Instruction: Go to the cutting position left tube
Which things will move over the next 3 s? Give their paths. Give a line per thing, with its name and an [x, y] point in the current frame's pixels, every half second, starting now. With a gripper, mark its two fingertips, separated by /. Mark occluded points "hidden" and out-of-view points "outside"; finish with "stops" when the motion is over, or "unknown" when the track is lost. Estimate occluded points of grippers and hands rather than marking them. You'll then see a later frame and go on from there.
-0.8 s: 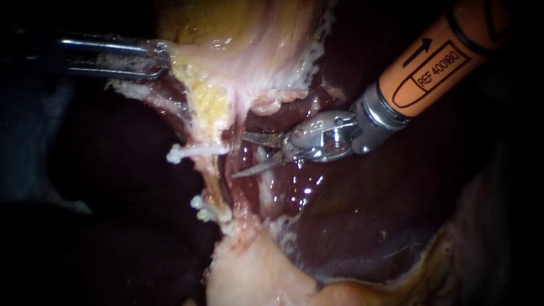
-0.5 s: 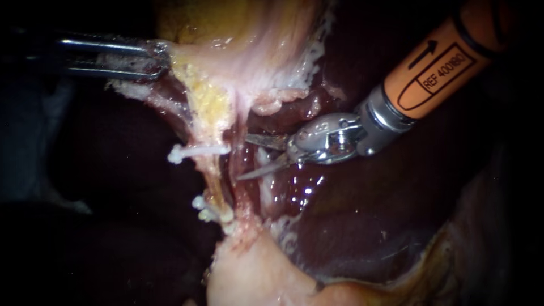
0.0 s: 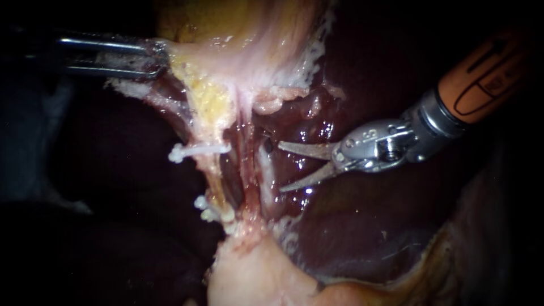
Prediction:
right gripper: [279, 144]/[280, 190] [258, 159]/[258, 206] [242, 169]/[240, 216] [236, 164]/[234, 209] [220, 166]/[216, 208] [179, 167]/[175, 209] [161, 174]/[156, 218]

